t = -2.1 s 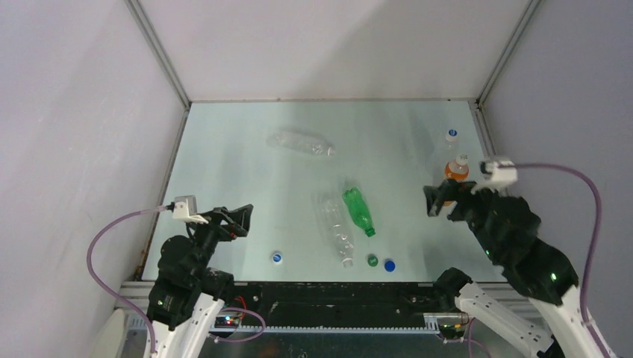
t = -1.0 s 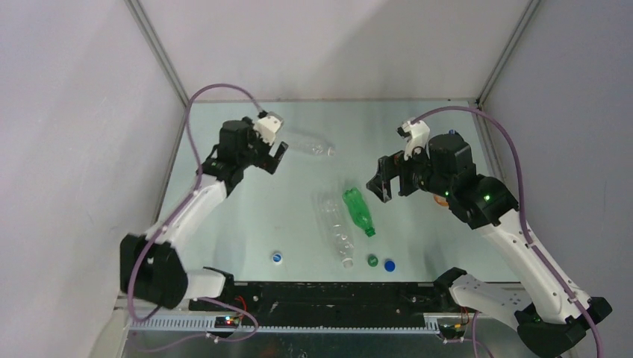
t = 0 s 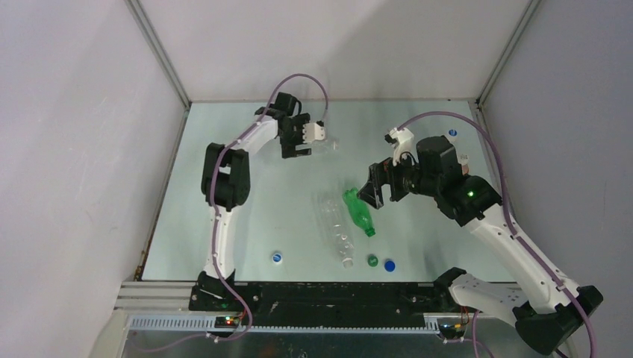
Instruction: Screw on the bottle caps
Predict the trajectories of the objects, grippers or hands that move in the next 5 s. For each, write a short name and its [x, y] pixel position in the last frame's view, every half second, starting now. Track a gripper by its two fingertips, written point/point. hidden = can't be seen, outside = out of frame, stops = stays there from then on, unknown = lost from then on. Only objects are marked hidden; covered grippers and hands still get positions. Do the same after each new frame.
clear plastic bottle: [304, 142] [302, 153] [297, 179] [289, 185] [281, 175] [272, 165] [249, 180] [226, 195] [222, 199] [229, 197] [244, 192]
robot's left gripper: [296, 133]/[297, 156] [299, 151]/[299, 163] [287, 189]/[291, 202] [283, 192]/[294, 210] [291, 188]/[300, 200] [269, 160]/[283, 170] [223, 180]/[242, 188] [217, 201]/[235, 208] [219, 204]/[237, 212] [225, 203]/[242, 212] [242, 194]/[257, 204]
robot's right gripper: [358, 194]/[380, 180] [355, 196]/[378, 187] [355, 209]/[379, 204] [356, 216]/[381, 211] [351, 224]/[375, 216] [325, 241]/[347, 227] [286, 257]/[303, 241] [274, 263]/[288, 250] [275, 262]/[284, 254] [278, 257]/[280, 255] [296, 233]/[301, 230]

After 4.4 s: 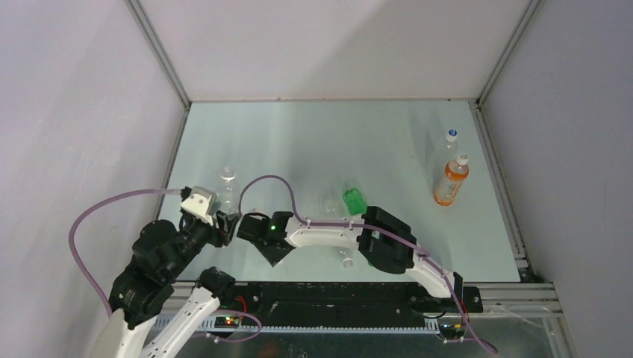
clear plastic bottle: [226, 198] [240, 191] [263, 196] [283, 203] [294, 210] [296, 215] [297, 219] [300, 224] [302, 225] [301, 219] [301, 216]
robot's left gripper: [224, 204]/[241, 212] [238, 195]/[254, 204] [265, 192]/[277, 205] [286, 201]/[291, 218] [298, 206]/[299, 224] [302, 213]/[301, 232] [301, 217]/[300, 236] [304, 223]/[301, 241] [304, 222]/[303, 240] [304, 215]/[306, 233] [303, 209]/[307, 226]
robot's right gripper: [276, 259]/[282, 254] [292, 243]/[297, 240] [326, 201]/[332, 198] [343, 198]/[348, 192] [337, 212]/[338, 204] [334, 215]/[333, 206] [331, 216]/[329, 207] [333, 222]/[331, 213] [334, 222]/[331, 213] [330, 214]/[329, 206] [327, 210]/[330, 204]

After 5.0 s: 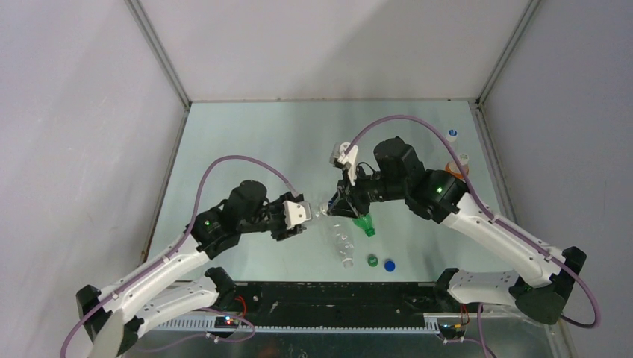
clear plastic bottle: [301, 217] [305, 208] [309, 200] [312, 202] [316, 211] [316, 213] [316, 212] [314, 208] [314, 205] [315, 206] [316, 214]
white and blue bottle cap: [329, 208] hidden hidden [340, 190] [347, 203] [347, 207] [346, 206] [340, 201] [341, 197] [344, 202] [347, 214]
robot's left gripper: [304, 210]/[307, 227] [304, 200]/[311, 216] [307, 188]/[316, 203] [314, 197]/[318, 213] [320, 213]/[319, 230] [320, 215]/[319, 232] [320, 215]/[318, 233] [311, 197]/[315, 214] [307, 190]/[313, 206] [317, 208]/[316, 226] [319, 219]/[316, 236]
robot's right gripper: [328, 210]/[330, 204] [326, 197]/[332, 195] [321, 197]/[346, 189] [348, 200]/[363, 169] [355, 217]/[355, 187] [349, 219]/[347, 198] [344, 210]/[344, 205] [338, 198]/[343, 195] [332, 196]/[349, 189] [351, 219]/[351, 193] [350, 227]/[346, 208]

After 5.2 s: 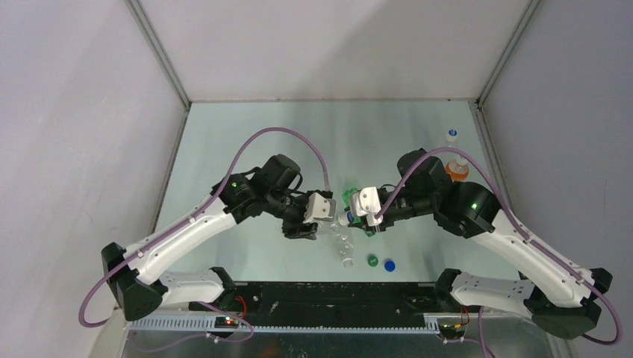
clear plastic bottle: [316, 217] [315, 212] [313, 206] [314, 209] [316, 215] [317, 210] [320, 204] [317, 198] [318, 202] [320, 204] [322, 198]
white and blue bottle cap: [348, 218] hidden [338, 195] [343, 204] [346, 213] [346, 211] hidden [343, 187] [347, 195] [348, 198] [345, 184]
robot's left gripper: [319, 220]/[316, 237] [309, 201]/[312, 218] [305, 189]/[310, 205] [317, 206]/[317, 224] [319, 211]/[318, 229] [315, 202]/[316, 220] [306, 183]/[311, 198] [310, 186]/[315, 203] [319, 205]/[320, 222] [320, 204]/[321, 222] [318, 188]/[326, 204]
robot's right gripper: [348, 224]/[345, 211] [341, 202]/[343, 199] [337, 186]/[357, 176] [350, 214]/[349, 186] [347, 220]/[343, 206] [343, 205]/[344, 196] [341, 186]/[347, 186] [352, 202]/[363, 171] [349, 209]/[348, 188] [345, 201]/[345, 193] [342, 183]/[348, 179]

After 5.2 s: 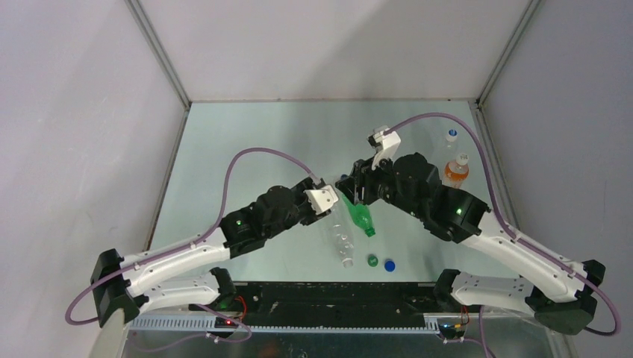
clear plastic bottle: [322, 196] [324, 192] [325, 191] [373, 165] [406, 155] [401, 160] stops
white and blue bottle cap: [343, 179] [342, 171] [343, 169] [373, 149] hidden hidden hidden hidden [410, 141] stops
robot's left gripper: [318, 186]/[327, 201] [323, 185]/[333, 199] [325, 185]/[335, 199] [281, 165]/[305, 188] [254, 163]/[281, 183] [252, 163]/[278, 182] [253, 164]/[279, 183] [260, 168]/[285, 187] [268, 184]/[292, 199] [273, 198]/[296, 211] [274, 200]/[296, 214]
robot's right gripper: [338, 182]/[350, 175] [333, 173]/[349, 164] [333, 171]/[338, 167] [378, 140]/[387, 138] [412, 130]/[421, 130] [405, 139]/[413, 139] [396, 140]/[416, 139] [396, 138]/[424, 136] [359, 190]/[384, 178] [344, 247]/[366, 234] [345, 261]/[357, 252]

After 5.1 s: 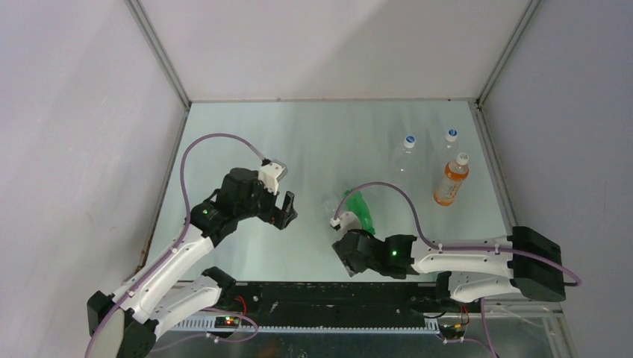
tall clear plastic bottle: [338, 229] [335, 222] [331, 220] [330, 228] [333, 229] [338, 231] [337, 237] [340, 240] [332, 233] [316, 220] [309, 206]
robot's left gripper: [274, 199]/[296, 214] [274, 192]/[295, 210] [302, 187]/[314, 212] [329, 209]/[331, 237] [341, 210]/[339, 237] [336, 225]/[334, 251] [325, 235]/[331, 257] [338, 236]/[346, 257] [328, 235]/[336, 252] [311, 214]/[323, 228] [304, 205]/[317, 217]
robot's right gripper: [345, 262]/[356, 253] [347, 251]/[356, 241] [352, 225]/[372, 214] [366, 210]/[388, 200] [383, 217]/[406, 210] [386, 226]/[411, 221] [387, 235]/[412, 235] [385, 250]/[409, 250] [383, 258]/[400, 258] [382, 262]/[397, 261] [384, 263]/[392, 264]

